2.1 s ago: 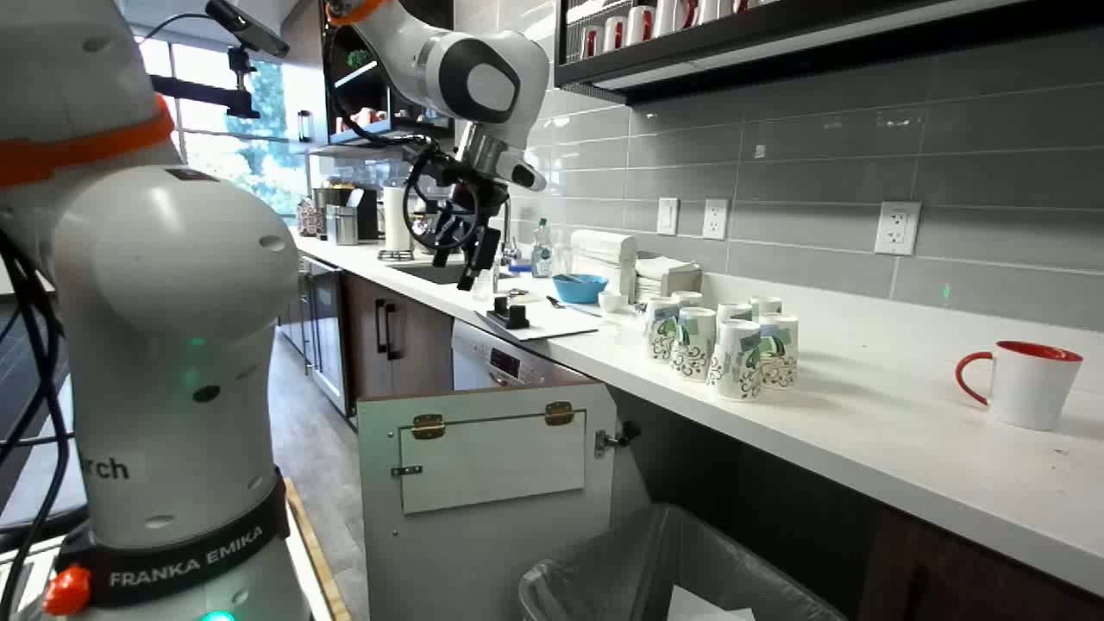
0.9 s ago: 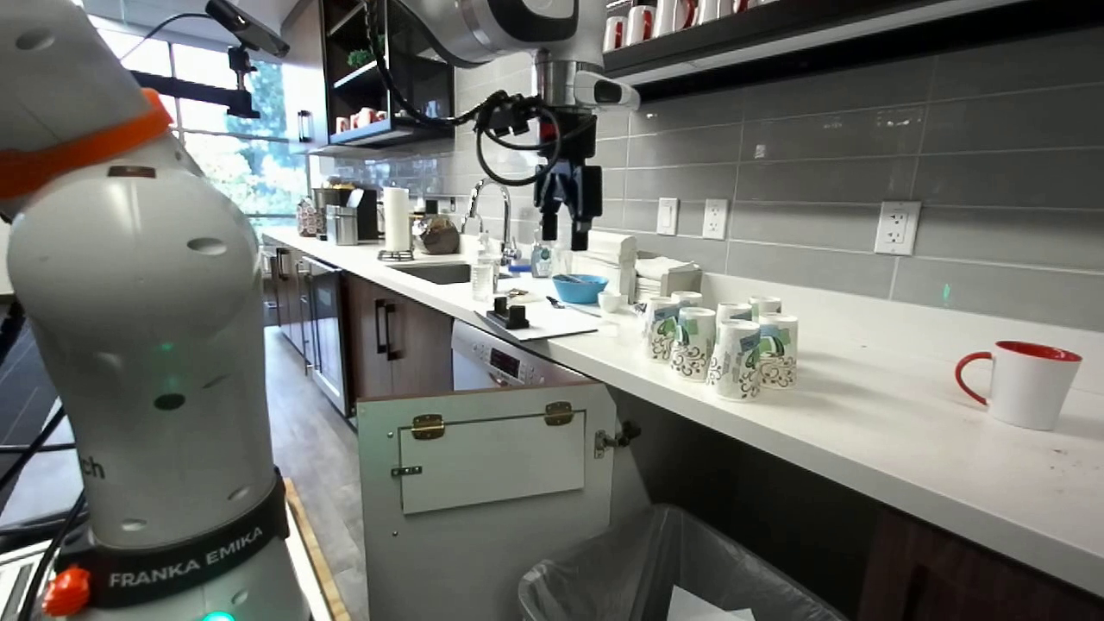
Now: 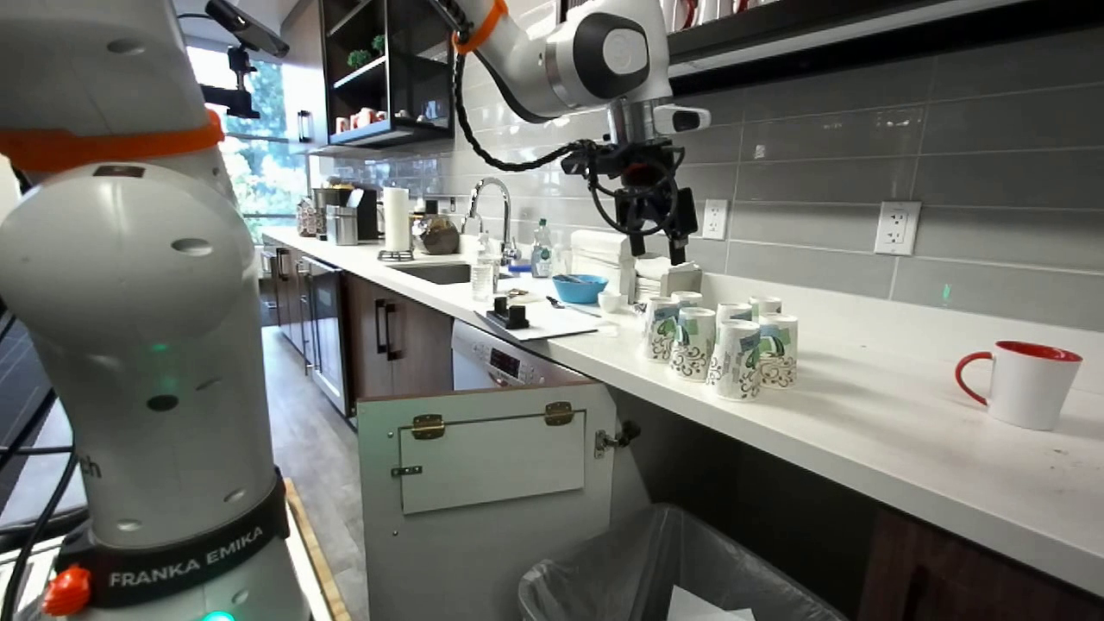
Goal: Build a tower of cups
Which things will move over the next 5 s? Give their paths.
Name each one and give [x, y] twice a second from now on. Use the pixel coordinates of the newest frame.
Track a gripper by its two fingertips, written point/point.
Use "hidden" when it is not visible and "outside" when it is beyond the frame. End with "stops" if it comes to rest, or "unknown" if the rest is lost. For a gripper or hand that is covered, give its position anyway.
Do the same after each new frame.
patterned paper cup: [735, 336] [735, 336] [735, 336] [735, 336] [735, 336] [735, 336] [735, 336] [736, 334] [740, 330] [726, 310] [709, 287]
gripper: [679, 263]/[641, 256] [695, 269]/[658, 264] [719, 272]/[682, 267] [705, 283]/[670, 276] [696, 279]/[662, 274] [737, 279]/[700, 276] [747, 296]/[710, 291] [749, 309]/[719, 305] [757, 307]/[731, 303] [752, 260]/[726, 259] [735, 225]/[709, 229]

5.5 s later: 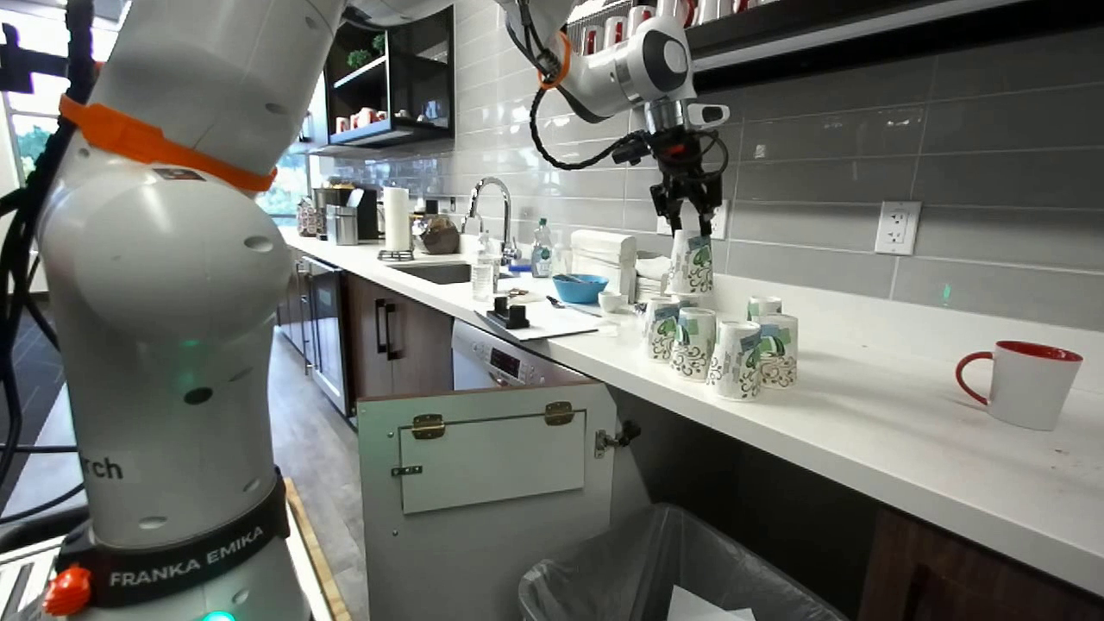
gripper: [708, 234]/[682, 237] [699, 241]/[673, 242] [704, 241]/[678, 241] [703, 246]/[678, 246] [706, 246]/[673, 246] [729, 226]/[691, 227] [791, 212]/[750, 212] [816, 258]/[775, 252] [801, 297]/[764, 284] [800, 312]/[765, 295] [801, 321]/[768, 303]

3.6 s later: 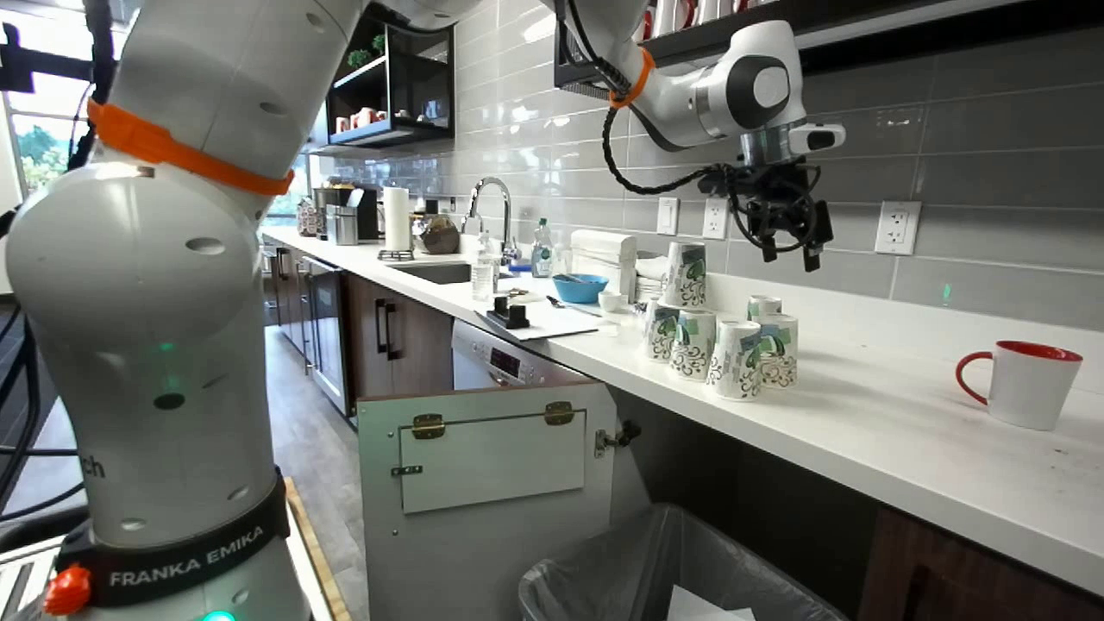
patterned paper cup: [776, 350] [776, 350] [776, 350] [776, 350] [777, 350] [779, 341] [779, 300] [763, 290] [747, 280] [736, 276] [732, 280]
gripper: [813, 268]/[773, 261] [800, 301]/[763, 288] [801, 313]/[766, 296] [797, 323]/[768, 306] [790, 331]/[766, 316] [793, 323]/[770, 310] [793, 273]/[768, 263] [784, 237]/[757, 230] [764, 241]/[738, 235] [748, 256]/[724, 247] [744, 260]/[719, 250]

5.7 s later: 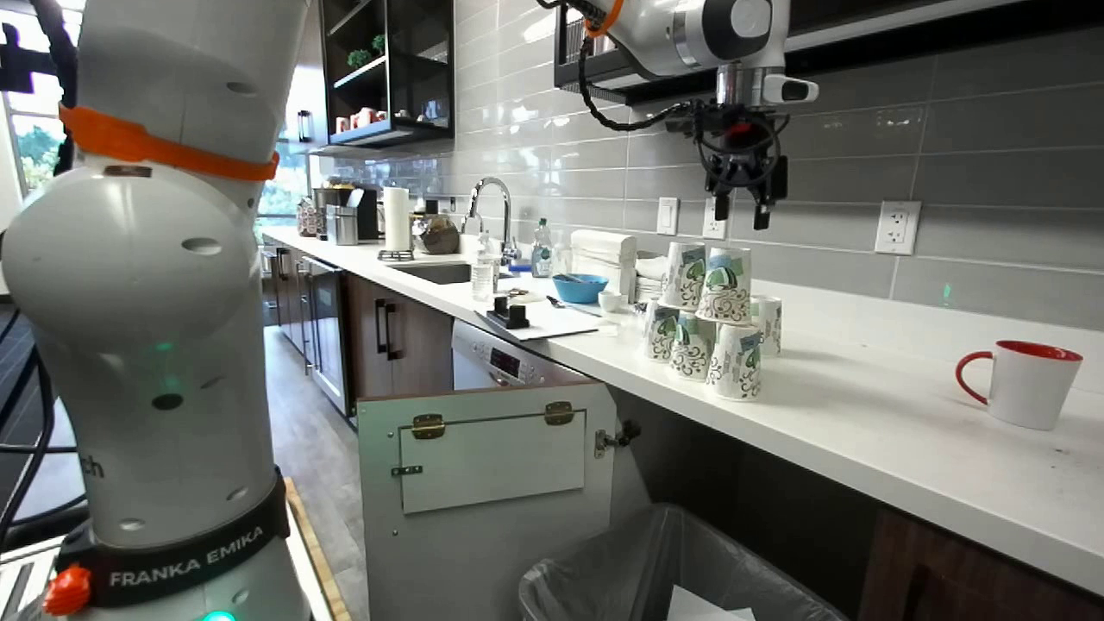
gripper: [762, 229]/[724, 221] [739, 203]/[698, 203] [706, 222]/[662, 222] [701, 249]/[657, 248] [699, 271]/[656, 270] [696, 283]/[654, 283] [702, 288]/[661, 289] [708, 289]/[667, 293] [709, 297]/[670, 302] [704, 299]/[676, 303] [704, 280]/[676, 286]

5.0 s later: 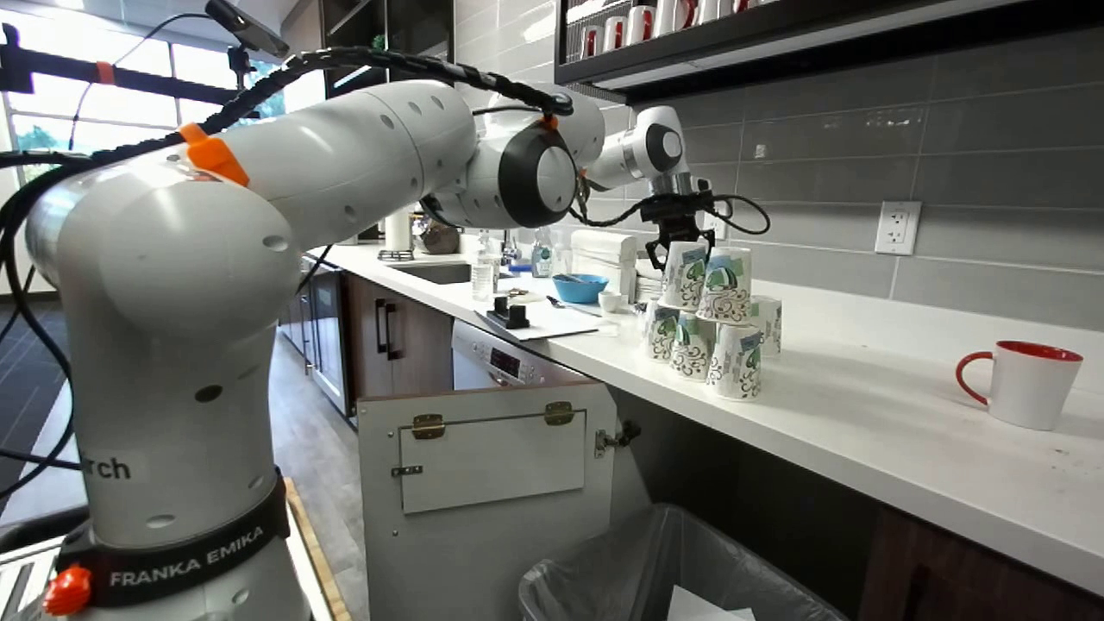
patterned paper cup: hidden [695, 238] [699, 202] [706, 176] [718, 174] [719, 181] [713, 185] [712, 188] [715, 190] stops
gripper: [704, 280]/[676, 286] [713, 223]/[684, 232] [715, 173]/[686, 186] [723, 144]/[693, 160] [736, 143]/[704, 159] [741, 152]/[708, 166] [736, 158]/[702, 171] [737, 161]/[703, 173] [741, 163]/[708, 174] stops

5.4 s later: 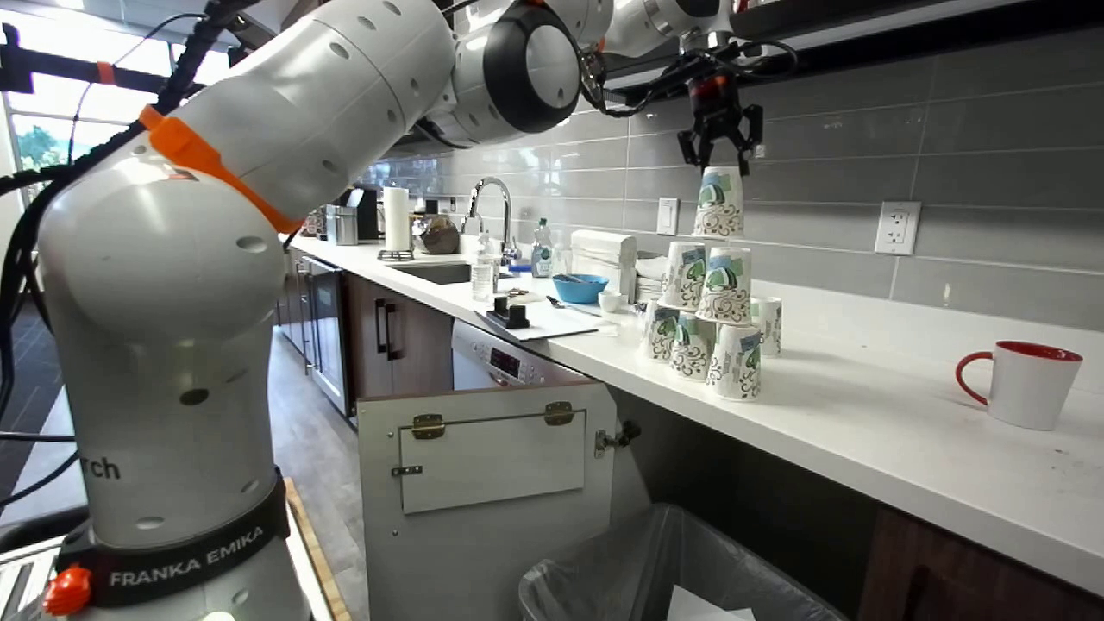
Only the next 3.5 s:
gripper: [746, 175]/[713, 185] [742, 178]/[709, 187] [740, 179]/[707, 188] [744, 180]/[710, 189] [751, 174]/[703, 187] [737, 156]/[695, 169] [725, 107]/[688, 122] [719, 78]/[679, 94]

